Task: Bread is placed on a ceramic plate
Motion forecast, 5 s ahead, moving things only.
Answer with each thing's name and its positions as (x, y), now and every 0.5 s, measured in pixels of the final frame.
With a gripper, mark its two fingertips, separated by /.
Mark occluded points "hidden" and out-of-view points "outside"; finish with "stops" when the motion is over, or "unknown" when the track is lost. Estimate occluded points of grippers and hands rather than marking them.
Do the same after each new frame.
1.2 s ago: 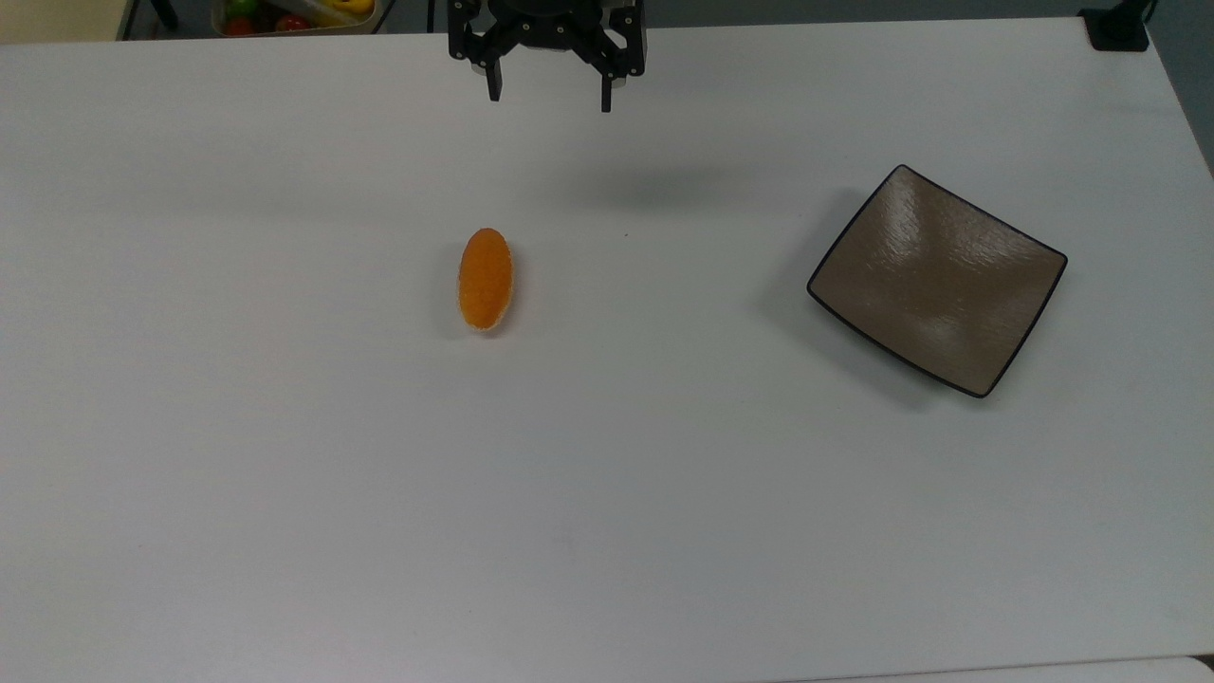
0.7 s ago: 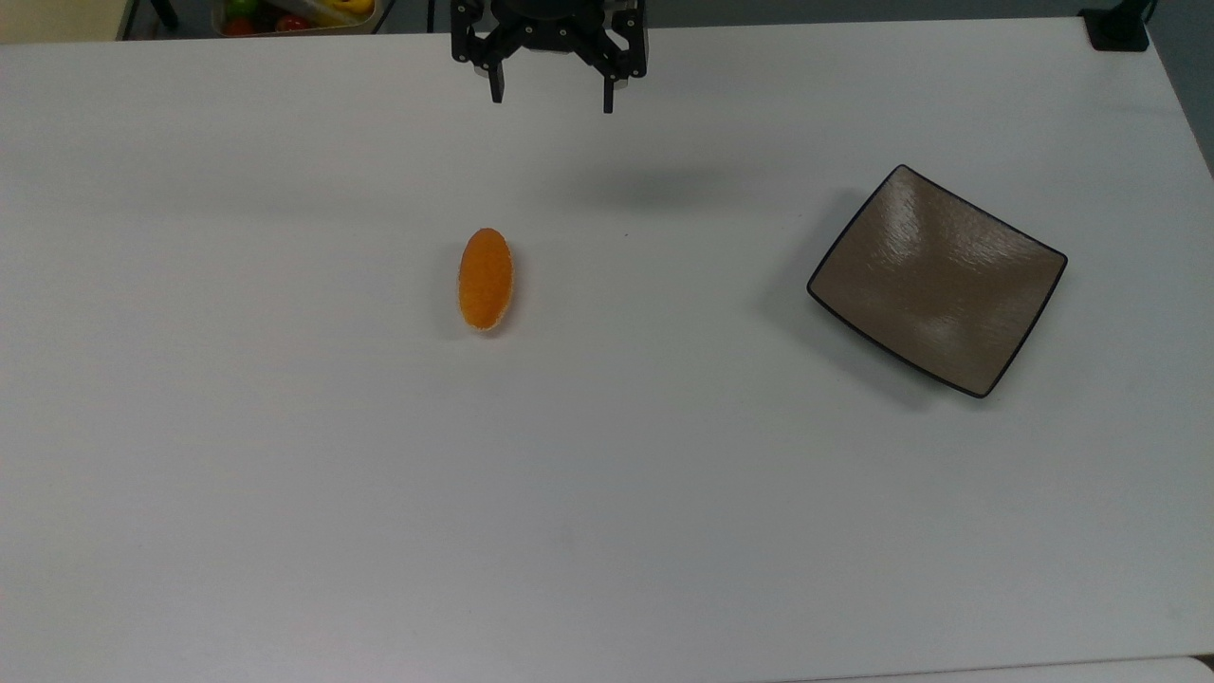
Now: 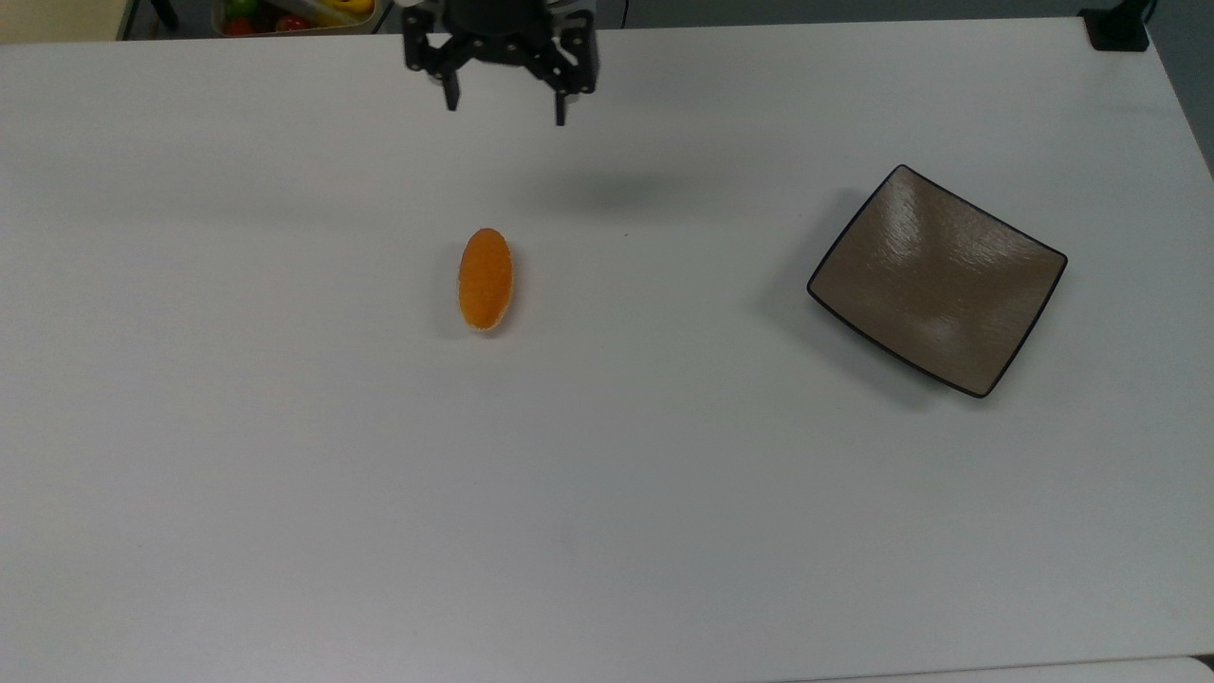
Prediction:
orange-topped bread: (486, 281) (486, 281) (486, 281) (486, 281) (496, 282) (549, 275) (765, 235) (907, 228) (932, 284) stops
gripper: (459, 103)/(557, 117) (418, 190)/(509, 205) (430, 254)/(513, 266) (455, 278)/(516, 284) (470, 282)/(498, 285) (534, 281)/(566, 285) (745, 243)/(779, 242) (893, 240)/(927, 232) (899, 263)/(967, 248) (898, 262)/(980, 243) (836, 209)/(918, 200)

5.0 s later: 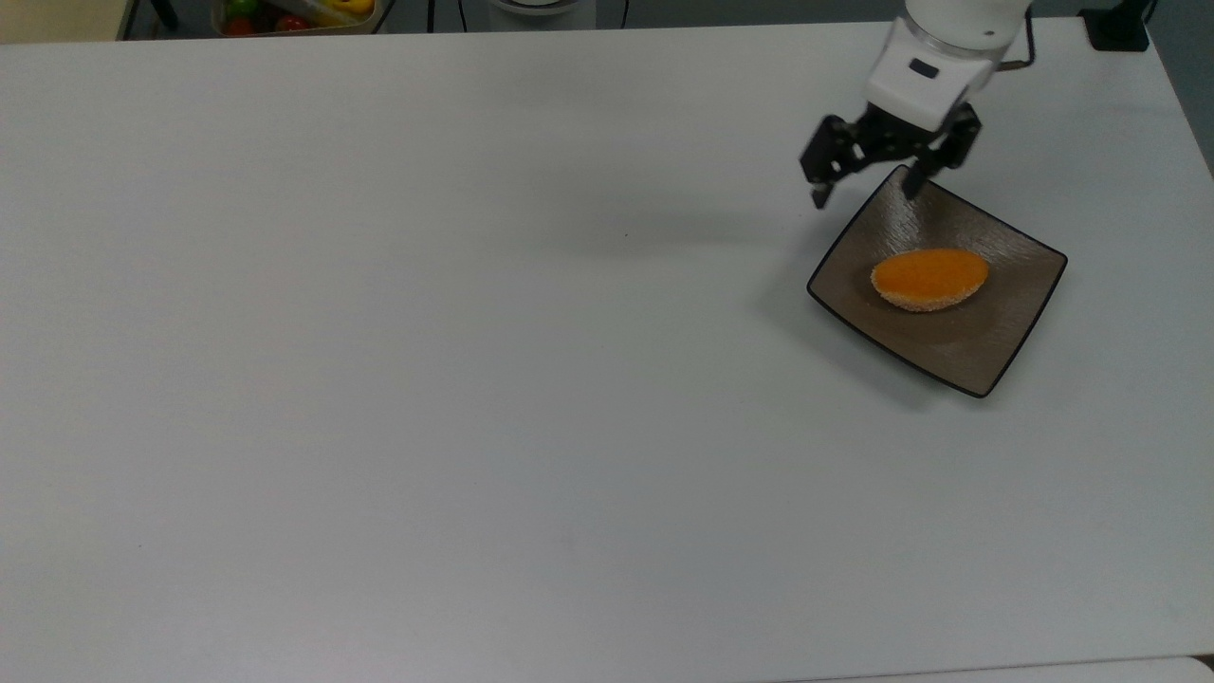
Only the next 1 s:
gripper: (824, 201)/(906, 193) (670, 134)/(756, 139) (516, 96)/(613, 100)

